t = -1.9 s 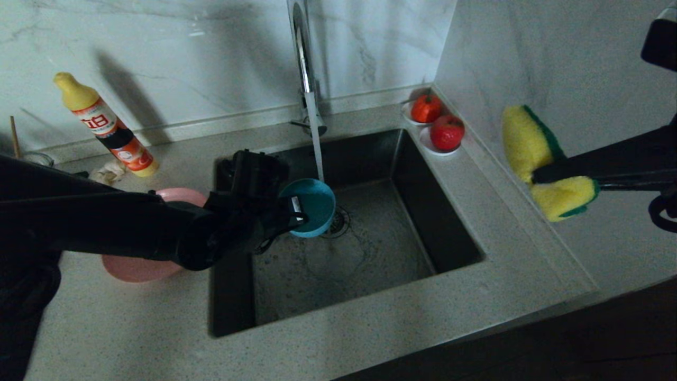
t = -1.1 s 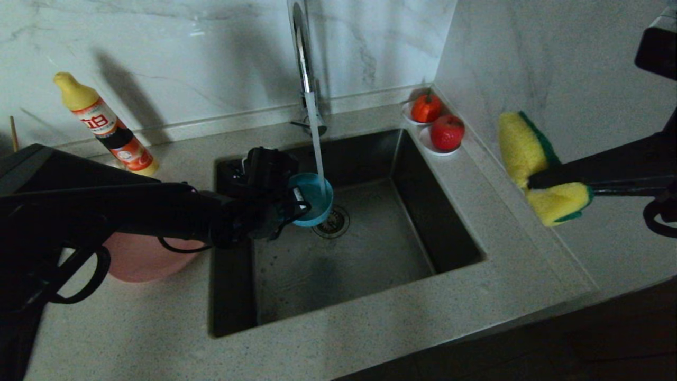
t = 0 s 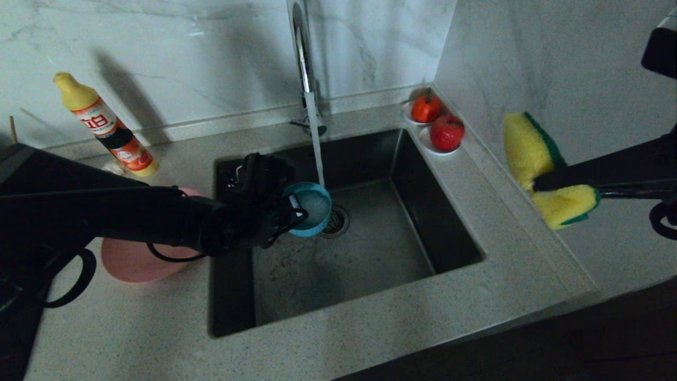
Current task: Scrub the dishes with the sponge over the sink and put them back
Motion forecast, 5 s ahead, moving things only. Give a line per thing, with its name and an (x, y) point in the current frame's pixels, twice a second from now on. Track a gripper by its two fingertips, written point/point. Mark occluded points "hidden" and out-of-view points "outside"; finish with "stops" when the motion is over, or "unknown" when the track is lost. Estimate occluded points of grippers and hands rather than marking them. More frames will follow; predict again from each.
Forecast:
teal bowl: (305, 208) (310, 211) (289, 211) (267, 210) (245, 208) (229, 166) (226, 151) (205, 113) (182, 71) (160, 33) (151, 16)
yellow and green sponge: (547, 173) (550, 176) (550, 178) (550, 180) (550, 181) (546, 194) (542, 196) (541, 196) stops
robot's left gripper: (282, 212)/(284, 211) (287, 214)/(289, 213) (289, 216)/(291, 215) (262, 225)/(265, 225) (219, 203)/(222, 203) (200, 145)/(203, 146) (196, 129)/(200, 129) (182, 95)/(186, 96) (150, 45)/(155, 45) outside outside
robot's right gripper: (544, 186)/(544, 187) (547, 189)/(547, 190) (548, 192)/(549, 193) (549, 191)/(549, 192) (548, 195)/(548, 196) (544, 208)/(544, 209) (540, 209)/(540, 210) (536, 210)/(537, 211) stops

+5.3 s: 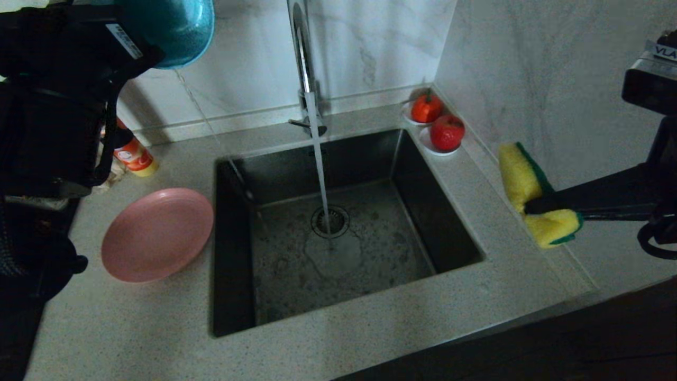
teal bowl: (154, 16) (155, 10) (181, 80) (152, 132) (58, 206) (21, 220) (5, 234) (0, 255) (0, 277) (0, 287) (0, 296)
yellow and green sponge: (536, 196) (537, 197) (545, 201) (546, 219) (553, 216) (540, 227) (533, 229) stops
robot's left gripper: outside outside (147, 65)/(152, 65) (127, 120)/(132, 120) (23, 210)/(28, 209) outside outside outside outside outside outside
robot's right gripper: (534, 210)/(534, 210) (535, 210)/(536, 211) (542, 216)/(542, 216) (545, 233)/(545, 234) (550, 231)/(550, 231) (537, 242)/(537, 243) (531, 242)/(531, 242) stops

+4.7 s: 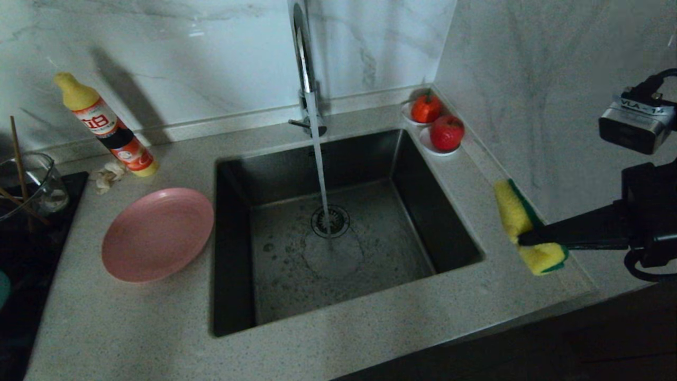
robot's left gripper: outside outside outside outside outside outside outside outside (11, 223)/(11, 222) (58, 250)/(59, 249) (69, 261)/(90, 239)

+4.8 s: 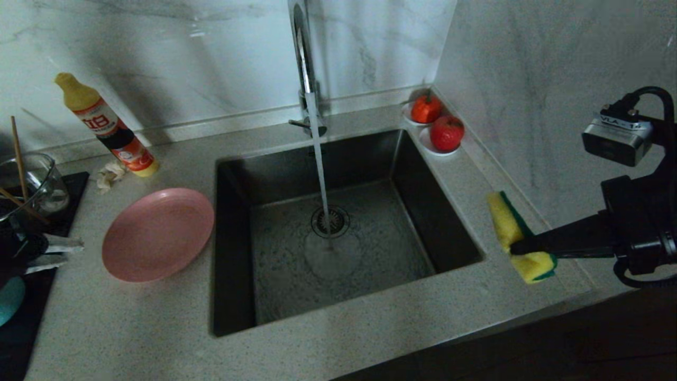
pink plate: (158, 235) (158, 235) (158, 235) (158, 235) (158, 235) (158, 235) (158, 235) (158, 234) (159, 233) (159, 231) (166, 201)
yellow and green sponge: (520, 238) (524, 241) (527, 243) (527, 244) (527, 245) (531, 246) stops
robot's left gripper: (68, 258)/(80, 244) (79, 264)/(108, 235) (92, 253)/(129, 222) (104, 244)/(146, 214) (100, 240)/(144, 211) (109, 238)/(155, 211) (104, 241)/(154, 216) (106, 244)/(155, 220) (107, 245)/(156, 220) (111, 245)/(153, 224) (129, 232)/(137, 227)
robot's right gripper: (518, 251)/(519, 252) (520, 253)/(521, 253) (526, 256)/(527, 256) (527, 255)/(528, 256) (525, 258)/(526, 258) (529, 258)/(529, 259) stops

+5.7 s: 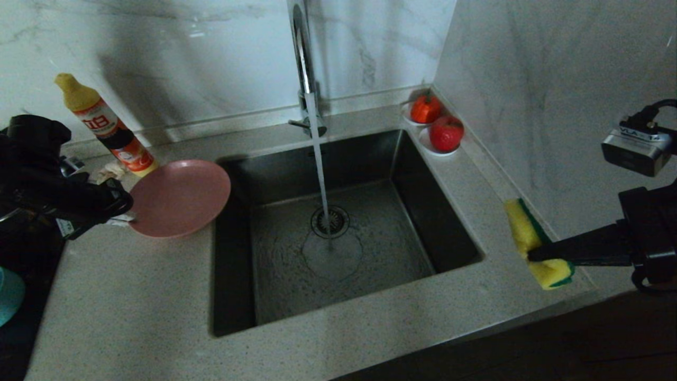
pink plate: (177, 198) (175, 176) (198, 177) (250, 193) (283, 203) (302, 209) (322, 215) (304, 227) (255, 213) (224, 171) (194, 136)
yellow and green sponge: (537, 244) (543, 253) (546, 254) (542, 254) (533, 255) (531, 258) (529, 259) (534, 265) (544, 279) (546, 285) (543, 278)
robot's left gripper: (133, 221)/(134, 220) (122, 195)/(122, 195) (140, 195)/(141, 195) (199, 202)/(200, 202) (233, 209)/(234, 209) (255, 212)/(255, 212) (276, 216)/(276, 216) (258, 226)/(259, 226) (200, 206)/(201, 206) (166, 159)/(166, 159) (125, 120)/(126, 121)
robot's right gripper: (536, 258)/(536, 259) (541, 267)/(542, 268) (544, 267)/(545, 268) (540, 266)/(541, 267) (531, 269)/(532, 270) (531, 272)/(532, 272) (528, 273)/(528, 273) (532, 278)/(532, 278) (543, 294)/(543, 295) (544, 299)/(544, 300) (541, 294)/(541, 295)

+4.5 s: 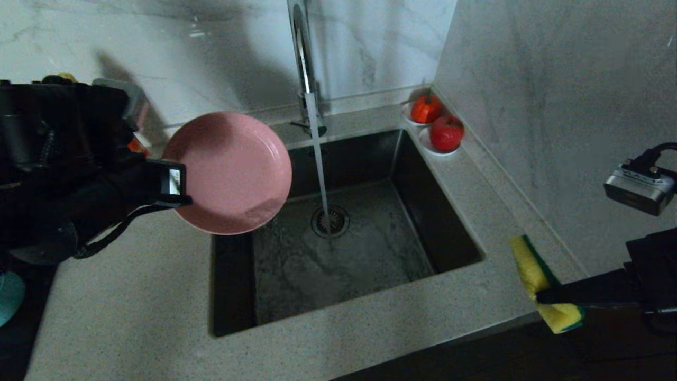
pink plate: (226, 174) (196, 138) (180, 149) (196, 168) (224, 166) (255, 176) (280, 178) (301, 171) (302, 174) (301, 178) (303, 181)
yellow and green sponge: (546, 286) (543, 279) (547, 256) (556, 240) (514, 233) (401, 263) (330, 288) (288, 304) (279, 292) (279, 280) (275, 276)
robot's left gripper: (168, 163)/(168, 163) (128, 121)/(129, 121) (93, 129)/(94, 129) (107, 155)/(108, 155) (123, 139)/(124, 139) (161, 166)/(162, 166) (193, 157)/(194, 157) (226, 152)/(227, 152) (226, 156)/(227, 156) (226, 165)/(227, 165) (226, 165)/(227, 166)
robot's right gripper: (544, 300)/(544, 300) (540, 296)/(541, 296) (546, 272)/(546, 272) (564, 258)/(564, 259) (534, 260)/(533, 259) (392, 290)/(393, 289) (307, 325)/(309, 324) (269, 335)/(271, 335) (271, 309)/(273, 309) (267, 296)/(269, 296) (272, 287)/(273, 287)

